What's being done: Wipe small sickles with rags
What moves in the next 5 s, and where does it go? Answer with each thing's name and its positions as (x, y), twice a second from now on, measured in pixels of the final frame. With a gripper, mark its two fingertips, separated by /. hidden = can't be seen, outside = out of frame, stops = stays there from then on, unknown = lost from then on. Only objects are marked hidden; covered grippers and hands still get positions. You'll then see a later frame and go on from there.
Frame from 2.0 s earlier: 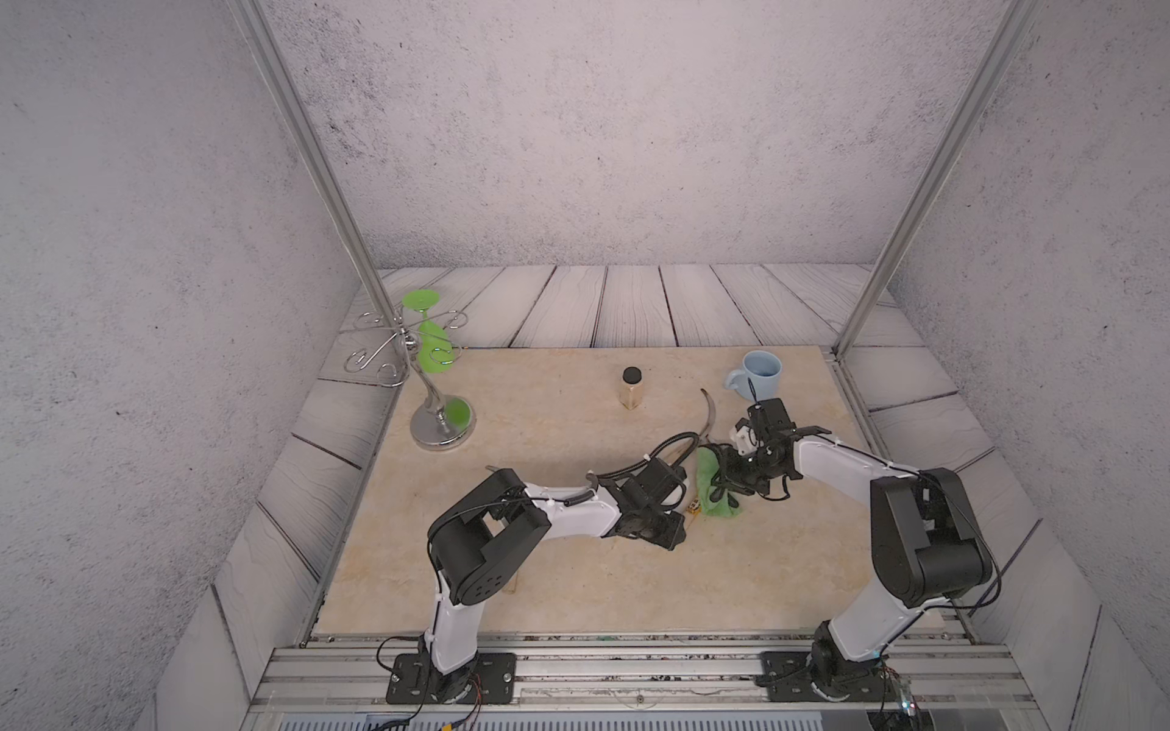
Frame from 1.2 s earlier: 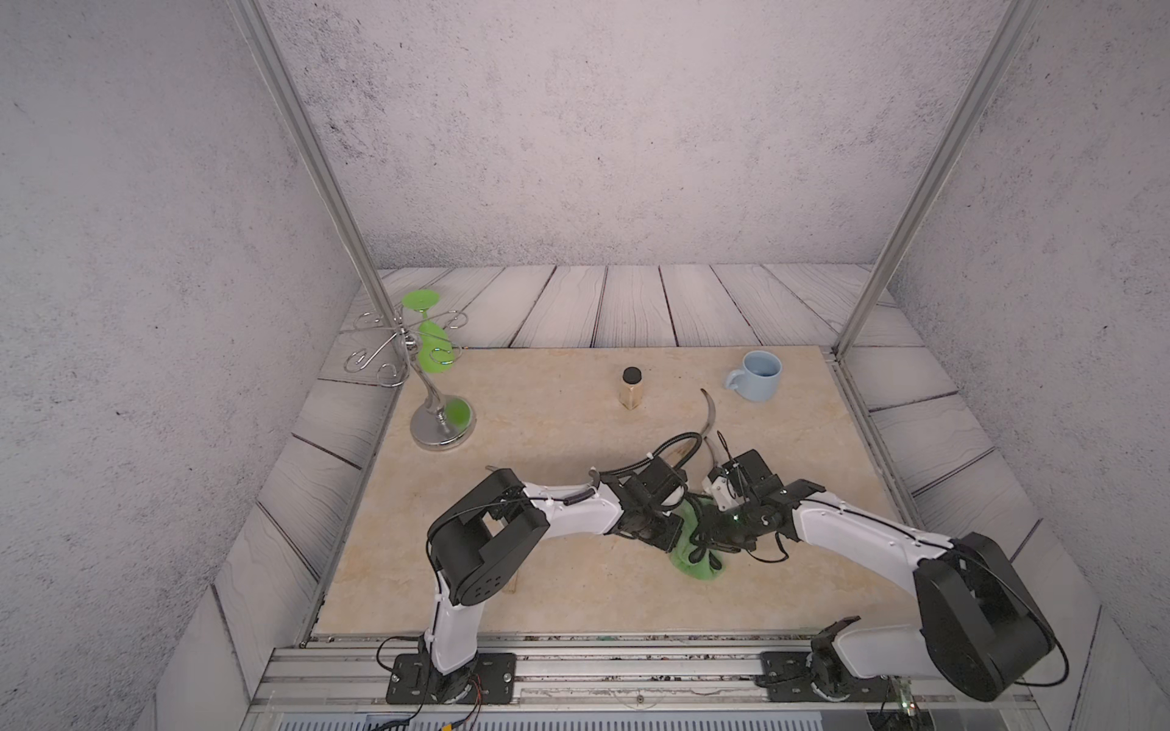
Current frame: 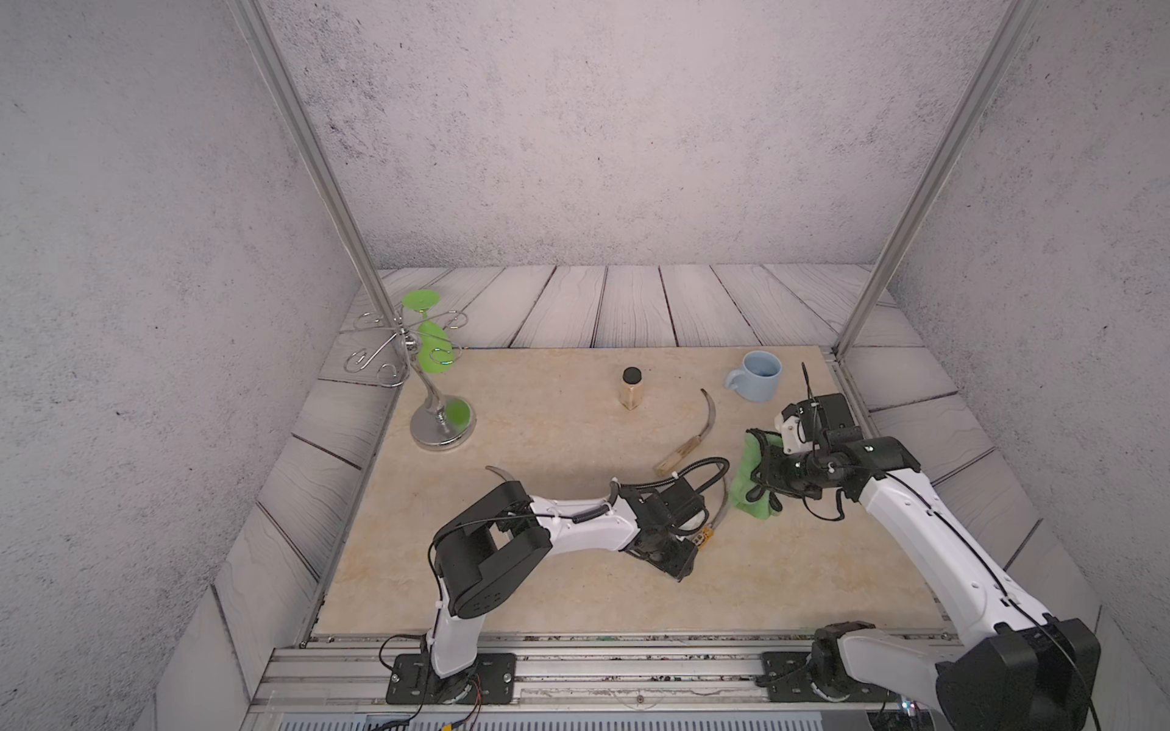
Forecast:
green rag with black trim: (755, 475) (742, 456) (732, 453) (734, 466) (736, 489) (729, 513) (732, 470) (731, 458) (725, 480) (721, 481) (720, 457)
robot's right gripper: (753, 476)/(763, 479) (739, 454)/(749, 457) (728, 445)/(736, 447) (729, 470)/(739, 472) (732, 492)/(741, 494) (721, 516)/(731, 518) (730, 463)/(739, 466) (719, 455)/(728, 457) (713, 472)/(722, 473) (711, 511)/(721, 511) (719, 480)/(729, 481)

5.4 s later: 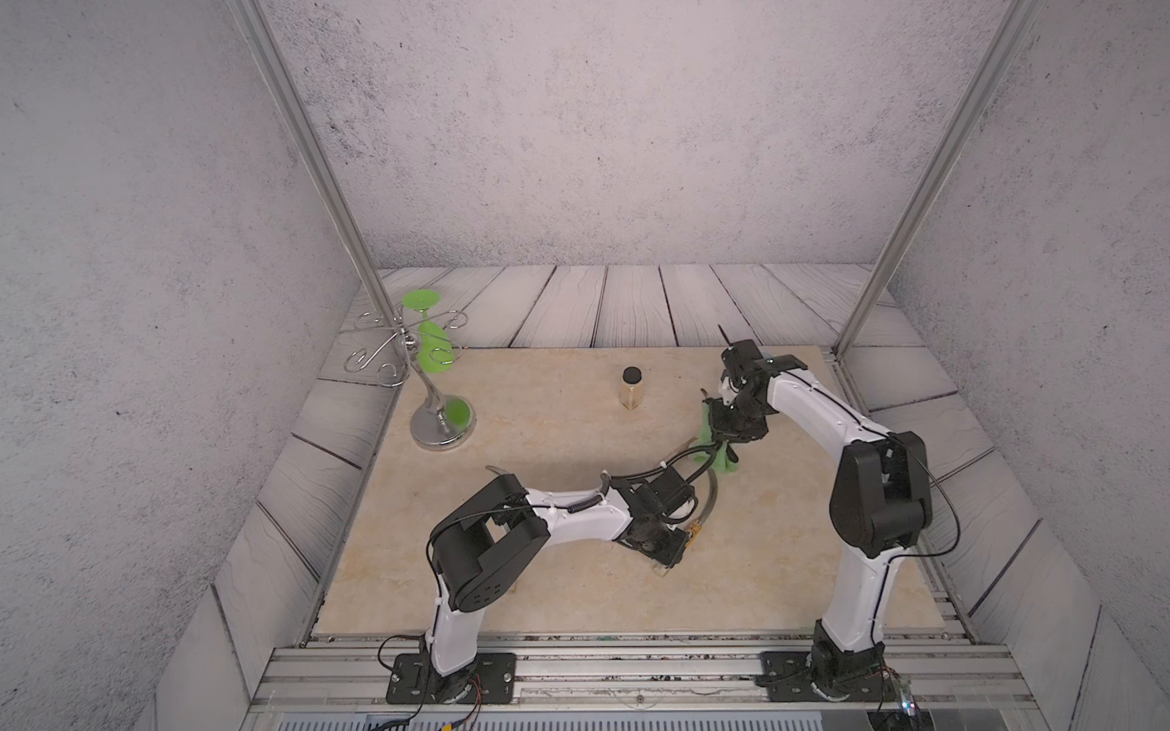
green rag with black trim: (718, 440) (718, 469) (717, 499) (739, 508) (766, 512) (757, 530) (735, 521) stops
small sickle with orange collar: (700, 517) (699, 520) (699, 522) (688, 515) (675, 506) (660, 501) (658, 501) (657, 501) (658, 496) (663, 484) (640, 479)
robot's left gripper: (669, 555)/(678, 560) (669, 555)/(678, 560) (665, 556)/(674, 562) (660, 551)/(669, 556) (647, 545)/(657, 550) (635, 542)/(645, 547) (634, 540)/(643, 544) (641, 526)/(658, 535) (649, 521)/(659, 526) (649, 515)/(658, 520) (627, 507)/(636, 511)
robot's right gripper: (713, 439)/(722, 440) (705, 469)/(714, 470) (708, 501)/(718, 502) (709, 505)/(719, 507) (761, 497)/(775, 497) (738, 514)/(761, 513) (706, 507)/(734, 509) (717, 486)/(747, 488) (722, 494)/(753, 497) (729, 497)/(769, 499) (716, 502)/(754, 501)

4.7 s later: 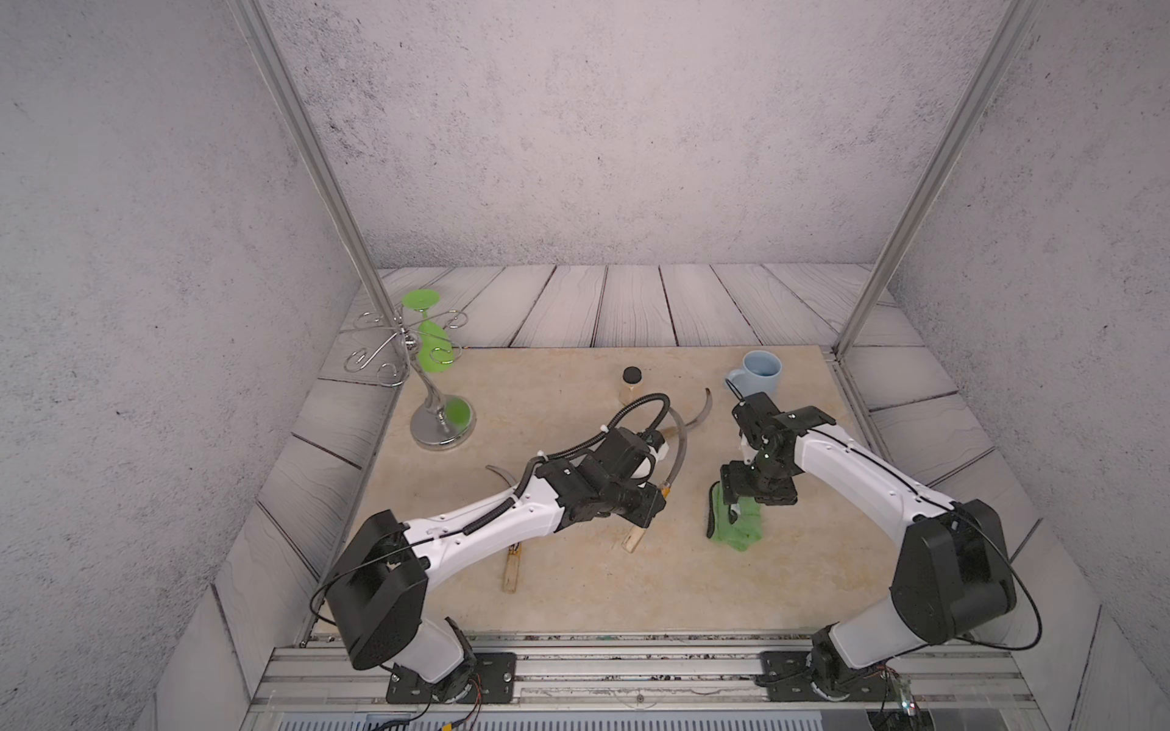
green rag with black trim: (735, 517) (735, 519) (741, 528) (729, 491) (713, 442) (706, 405) (702, 395) (699, 400) (700, 418) (694, 461) (709, 424)
small sickle with orange collar: (665, 479) (623, 479) (620, 479) (630, 471) (649, 457) (661, 442) (674, 422) (676, 412) (665, 409) (657, 389) (662, 420)
robot's left gripper: (653, 501)/(662, 506) (616, 500)/(625, 503) (611, 499)/(620, 501) (624, 491)/(630, 492) (648, 469)/(651, 468) (662, 457)/(665, 457) (676, 433)/(679, 433) (688, 422)/(690, 421) (672, 419)/(675, 417) (660, 391)/(662, 390) (665, 436)/(666, 436)
robot's right gripper: (727, 501)/(766, 503) (711, 509)/(749, 508) (724, 521)/(746, 519) (715, 492)/(725, 494) (700, 441)/(703, 445) (704, 388)/(705, 392) (686, 390)/(686, 393) (682, 389)/(683, 392) (683, 419)/(685, 422) (687, 482)/(690, 484) (698, 421)/(701, 422)

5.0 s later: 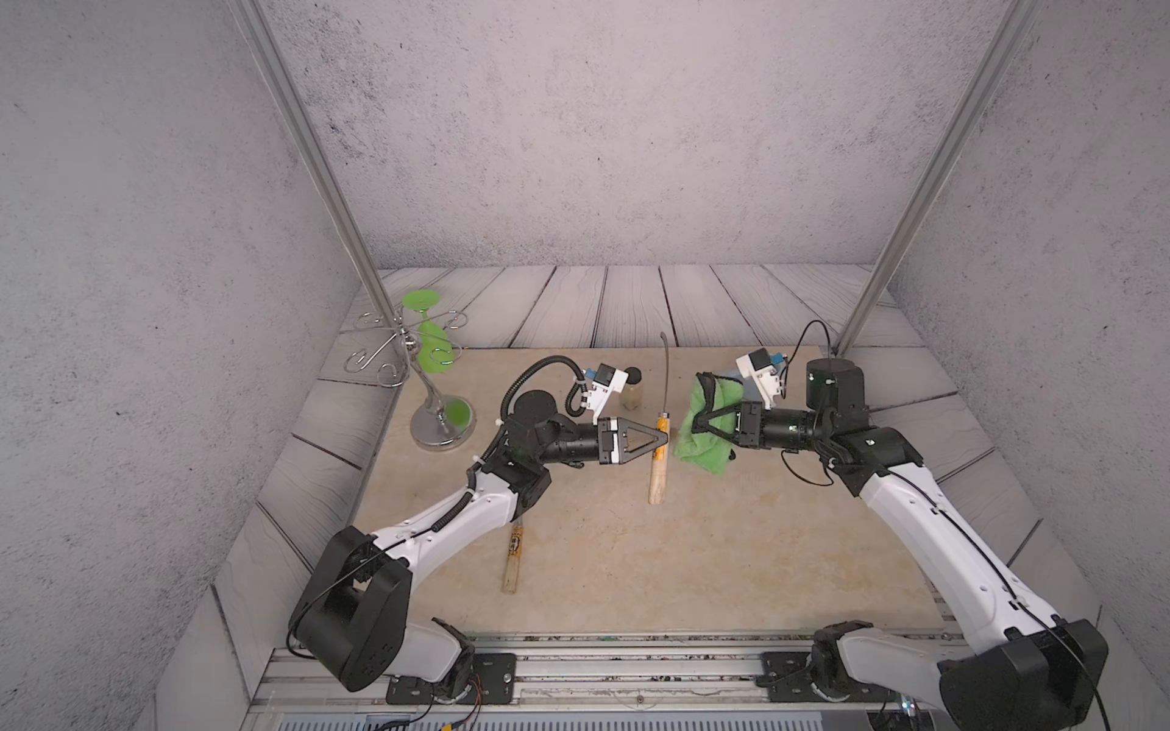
green rag with black trim: (709, 424) (697, 426) (701, 431) (708, 435) (709, 436) (703, 433) (677, 464) (674, 498) (692, 515) (696, 529) (698, 532)
small sickle with orange collar: (662, 420) (675, 425) (684, 428) (691, 429) (689, 429) (682, 428) (668, 399) (650, 377) (633, 378) (620, 406) (612, 429)
robot's left gripper: (665, 436)/(666, 436) (682, 441)/(684, 441) (687, 442)/(688, 442) (691, 446)/(692, 445) (689, 444)/(690, 443) (683, 441)/(684, 440) (674, 435)/(675, 433) (649, 360)/(653, 359) (632, 392)/(636, 391) (620, 423)/(624, 423) (612, 445)/(617, 445)
robot's right gripper: (698, 421)/(701, 422) (678, 425)/(681, 424) (683, 433)/(686, 432) (687, 437)/(691, 437) (685, 437)/(689, 436) (680, 436)/(684, 435) (672, 433)/(676, 433) (635, 540)/(637, 538) (690, 506)/(697, 505) (693, 524)/(713, 521) (679, 509)/(714, 503)

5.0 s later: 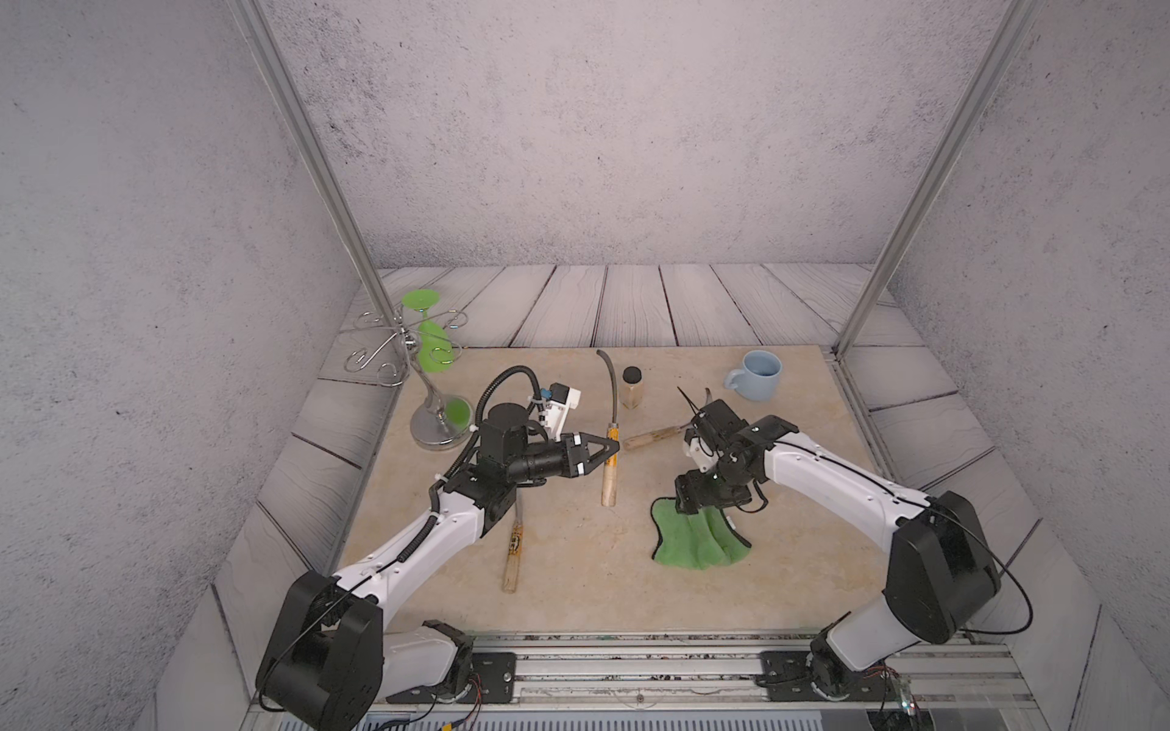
small sickle with orange collar: (612, 429) (631, 454) (646, 467) (653, 472) (665, 466) (665, 456) (661, 452) (653, 451) (619, 441) (597, 434) (594, 430)
robot's left gripper: (612, 445)/(617, 445) (630, 472)/(634, 473) (644, 484)/(648, 485) (651, 489)/(655, 490) (642, 487)/(653, 492) (640, 490)/(656, 497) (649, 489)/(663, 496) (651, 487)/(658, 490) (608, 467)/(615, 467) (601, 472)/(608, 473) (598, 469)/(605, 470)
robot's right gripper: (679, 509)/(714, 503) (675, 480)/(699, 476) (650, 468)/(668, 467) (641, 469)/(646, 470) (652, 465)/(658, 467) (649, 450)/(655, 453) (647, 445)/(653, 449) (643, 450)/(657, 459) (676, 494)/(713, 494) (686, 529)/(722, 521) (679, 521)/(687, 519)

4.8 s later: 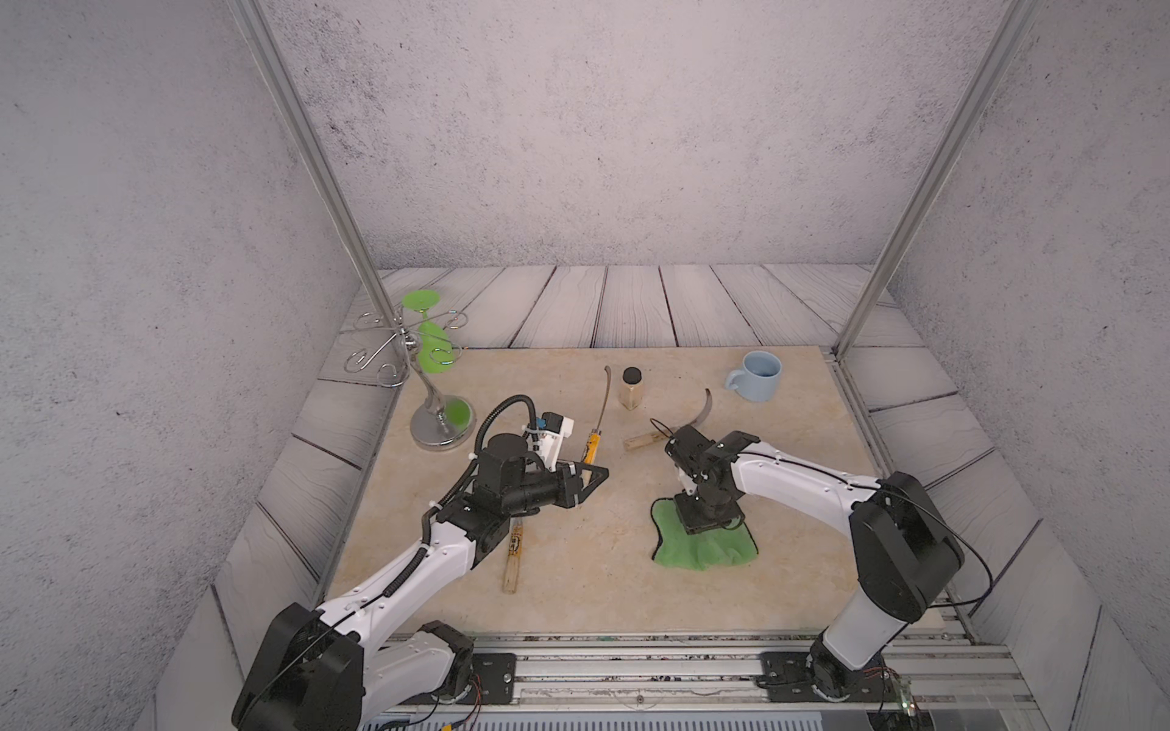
green rag with black trim: (702, 530) (651, 517) (695, 516) (704, 516) (714, 511) (725, 506) (727, 502) (698, 497) (668, 493) (655, 476) (664, 441)
small sickle with orange collar: (596, 433) (590, 426) (592, 426) (592, 428) (594, 429) (595, 430) (596, 431) (596, 431) (596, 431) (607, 437) (633, 453)
robot's left gripper: (600, 471)/(607, 471) (595, 466)/(602, 466) (597, 464)/(603, 465) (598, 467)/(605, 467) (600, 469)/(606, 469) (600, 469)/(606, 469) (601, 469)/(606, 469) (601, 469)/(607, 469) (601, 469)/(607, 469) (605, 470)/(611, 470) (631, 497)/(637, 498)
robot's right gripper: (689, 530)/(703, 526) (662, 504)/(668, 503) (710, 509)/(725, 511) (722, 506)/(757, 508) (714, 511)/(730, 514) (691, 491)/(697, 493) (755, 477)/(763, 477) (728, 497)/(735, 496) (661, 490)/(666, 491) (656, 464)/(659, 466) (669, 423)/(672, 425)

